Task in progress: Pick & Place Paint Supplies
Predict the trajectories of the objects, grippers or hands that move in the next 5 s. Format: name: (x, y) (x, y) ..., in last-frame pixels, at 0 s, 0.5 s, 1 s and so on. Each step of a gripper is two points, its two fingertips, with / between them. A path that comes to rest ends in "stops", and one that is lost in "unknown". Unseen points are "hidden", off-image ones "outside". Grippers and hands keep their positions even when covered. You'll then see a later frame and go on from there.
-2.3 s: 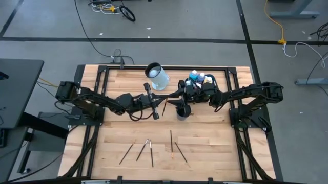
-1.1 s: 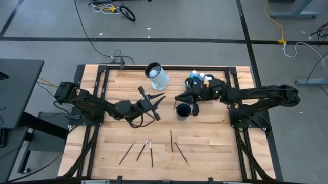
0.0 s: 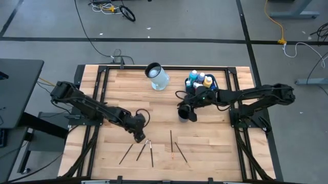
thin dark paintbrush: (128, 152) (128, 152) (125, 150) (126, 144) (144, 128) (166, 109) (173, 105) (174, 104) (176, 104) (183, 104) (183, 106)
robot's left gripper: (140, 131)/(143, 135) (133, 138)/(136, 142) (134, 138)/(136, 140) (134, 137)/(134, 137) (150, 122)/(150, 122) (172, 106)/(172, 106) (175, 102)/(175, 102) (176, 102)/(176, 102) (176, 102)/(176, 102) (172, 96)/(172, 98) (161, 101)/(162, 102)
robot's right gripper: (178, 109)/(177, 106) (174, 99)/(174, 94) (173, 95)/(174, 90) (173, 94)/(174, 89) (173, 95)/(174, 90) (174, 104)/(173, 100) (174, 108)/(173, 104) (173, 107)/(173, 103) (171, 105)/(171, 104) (178, 103)/(178, 103) (183, 106)/(183, 105)

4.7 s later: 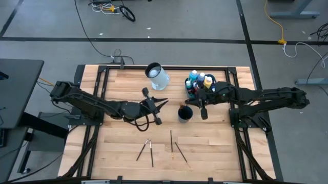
robot's left gripper: (167, 98)/(168, 100) (159, 103)/(160, 105) (158, 103)/(159, 105) (159, 105)/(159, 107) (158, 119)/(159, 121) (150, 134)/(152, 137) (145, 136)/(146, 139) (147, 139)/(148, 143) (146, 140)/(147, 143) (147, 139)/(147, 140) (152, 128)/(152, 128)
robot's right gripper: (185, 102)/(185, 102) (182, 108)/(182, 107) (181, 102)/(181, 99) (180, 97)/(180, 94) (180, 97)/(180, 94) (178, 91)/(179, 88) (177, 93)/(177, 89) (173, 102)/(173, 98) (173, 105)/(173, 102) (173, 105)/(173, 102) (174, 102)/(174, 99)

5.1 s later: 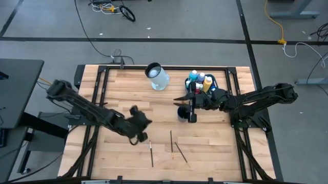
robot's left gripper: (152, 122)/(152, 122) (154, 111)/(154, 111) (155, 110)/(155, 110) (155, 110)/(155, 110) (155, 111)/(155, 112) (154, 112)/(154, 114) (154, 114)/(154, 115) (154, 117)/(155, 118) stops
robot's right gripper: (174, 103)/(174, 100) (164, 111)/(163, 105) (153, 118)/(151, 112) (152, 115)/(152, 113) (157, 112)/(156, 112) (168, 101)/(168, 101) (176, 103)/(176, 103) (176, 107)/(176, 107) (176, 113)/(177, 111) (171, 111)/(171, 108) (167, 123)/(167, 119)

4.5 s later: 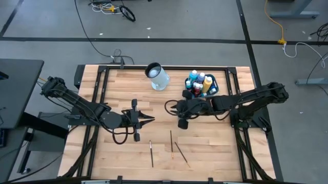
robot's right gripper: (171, 111)/(171, 108) (167, 123)/(167, 119) (166, 139)/(165, 135) (170, 157)/(169, 153) (189, 174)/(187, 171) (198, 172)/(196, 169) (190, 169)/(185, 166) (191, 166)/(185, 163) (190, 166)/(185, 164) (188, 165)/(188, 165) (184, 164)/(184, 164)

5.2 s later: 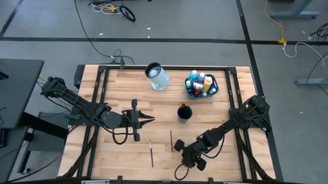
dark paintbrush with tan tip: hidden (177, 143) (179, 118) (181, 110) stops
robot's left gripper: (155, 117)/(155, 119) (155, 117)/(155, 119) (155, 117)/(155, 119) (155, 117)/(155, 119) (155, 118)/(155, 119) (150, 124)/(150, 126) (148, 136)/(148, 137) (148, 138)/(149, 138) (150, 137)/(151, 138) (149, 139)/(149, 141) (151, 139)/(147, 144)
robot's right gripper: (182, 162)/(182, 162) (175, 145)/(175, 145) (177, 118)/(177, 118) (180, 109)/(180, 109) (177, 112)/(178, 111) (176, 112)/(178, 107) (168, 123)/(169, 116) (171, 134)/(171, 127) (171, 136)/(171, 129) (172, 139)/(171, 132) (172, 139)/(171, 132)

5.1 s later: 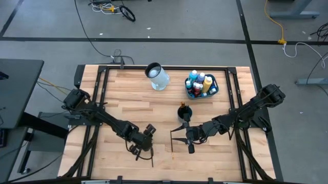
black paintbrush with silver ferrule: (151, 154) (151, 154) (156, 151) (159, 151) (165, 146) (170, 139) (172, 136) (173, 131) (174, 132) (178, 123) (182, 114)
robot's left gripper: (152, 139)/(148, 144) (154, 141)/(149, 145) (148, 145)/(147, 145) (151, 146)/(151, 146) (159, 141)/(159, 141) (166, 130)/(166, 130) (167, 128)/(167, 128) (169, 123)/(168, 123) (170, 127)/(168, 127) (157, 125)/(157, 127) (145, 113)/(145, 115)
robot's right gripper: (172, 139)/(171, 132) (172, 139)/(171, 132) (172, 139)/(171, 132) (172, 139)/(171, 132) (172, 140)/(171, 134) (171, 139)/(170, 134) (169, 132)/(169, 127) (169, 131)/(169, 128) (169, 130)/(169, 130) (180, 117)/(180, 116) (185, 107)/(185, 106)

